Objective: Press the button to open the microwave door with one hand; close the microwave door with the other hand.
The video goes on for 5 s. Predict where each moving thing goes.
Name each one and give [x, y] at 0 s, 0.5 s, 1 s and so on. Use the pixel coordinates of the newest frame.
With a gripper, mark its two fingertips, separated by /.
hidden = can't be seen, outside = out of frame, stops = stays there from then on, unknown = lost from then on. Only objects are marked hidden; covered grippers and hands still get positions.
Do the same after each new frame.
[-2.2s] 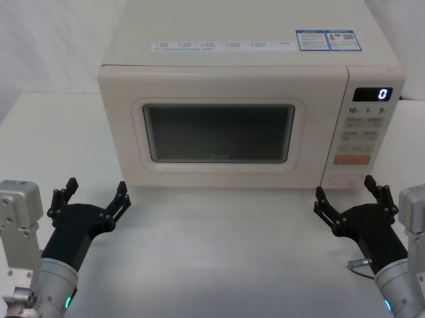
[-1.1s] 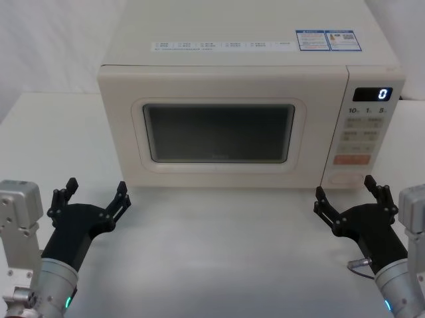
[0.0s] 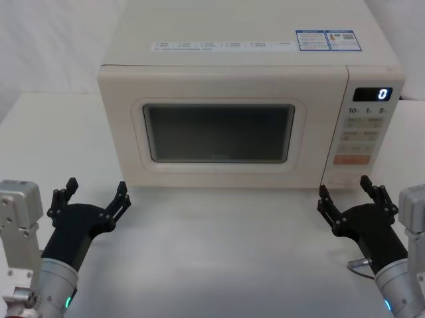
robot's right gripper: [325, 182]/[364, 174] [336, 180]/[354, 177] [346, 181]/[347, 181] [346, 181]/[347, 181] [346, 181]/[347, 181] [345, 185]/[346, 185] [344, 188]/[345, 188] [340, 181]/[341, 181] [341, 182]/[342, 182] [346, 180]/[347, 180] [345, 176]/[346, 176]

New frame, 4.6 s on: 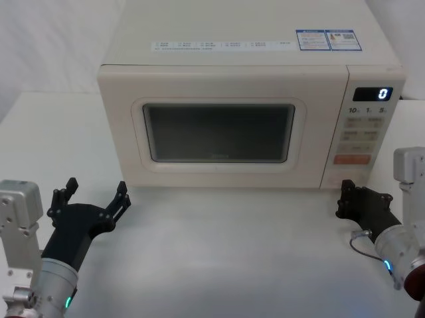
cream microwave door: [223, 125] [223, 125] [223, 125] [223, 125] [223, 125] [220, 141] [196, 184] [140, 196] [131, 198] stops
robot's right gripper: [347, 179]/[348, 178] [344, 175]/[346, 175] [344, 175]/[346, 175] [343, 174]/[345, 174] [343, 172]/[344, 172] [342, 167]/[343, 167] [341, 166]/[342, 166] [344, 167]/[345, 167] [345, 173]/[346, 173] [344, 176]/[345, 176] [342, 178]/[343, 178]

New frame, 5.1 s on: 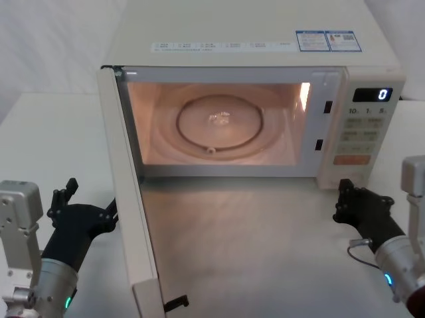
robot's right gripper: [345, 177]/[346, 177] [383, 170]/[384, 170] [403, 167]/[405, 167] [409, 163]/[411, 163] [402, 162]/[415, 160] [390, 163]/[424, 158] [384, 164]/outside stops

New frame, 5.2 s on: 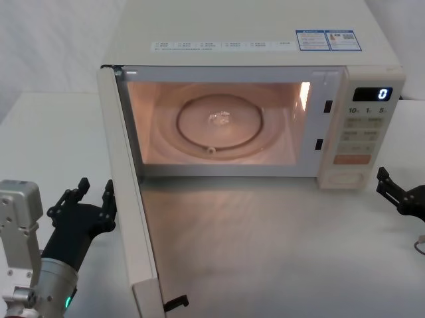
cream microwave door: [131, 199] [131, 199] [131, 199] [131, 199] [131, 199] [131, 199] [131, 199] [131, 199] [155, 192] [214, 174] [222, 154]
robot's left gripper: [87, 181]/[109, 182] [95, 184]/[98, 184] [96, 184]/[97, 184] [96, 184]/[97, 184] [101, 183]/[102, 183] [99, 171]/[100, 171] [55, 146]/[57, 146] [73, 137]/[75, 138] [129, 152]/[130, 153] [190, 131]/[191, 132] [205, 130]/[206, 131]

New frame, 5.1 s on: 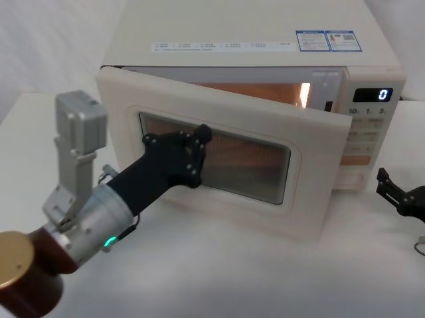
cream microwave door: [224, 150] [224, 141] [224, 135] [224, 133] [223, 131] [222, 128] stops
robot's left gripper: [208, 127]/[210, 128] [236, 106]/[237, 107] [261, 104]/[262, 105] [268, 96]/[269, 96] [263, 90]/[265, 90] [260, 89]/[261, 90] [260, 90]/[261, 91] [260, 89]/[261, 90] [276, 97]/[278, 97] [268, 117]/[269, 117] [203, 125]/[204, 125]

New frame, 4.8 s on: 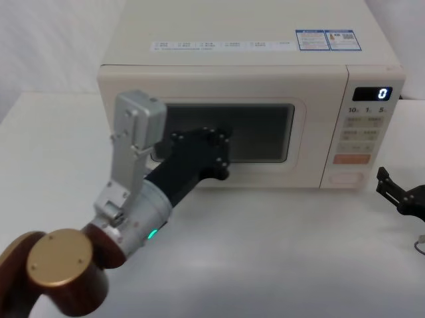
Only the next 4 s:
robot's left gripper: [226, 124]/[227, 124] [146, 123]/[148, 124] [59, 139]/[61, 139] [52, 159]/[54, 159] [64, 168]/[66, 168] [76, 175]/[78, 175] [78, 174]/[79, 174] [75, 172]/[83, 173] [65, 170]/[94, 172]

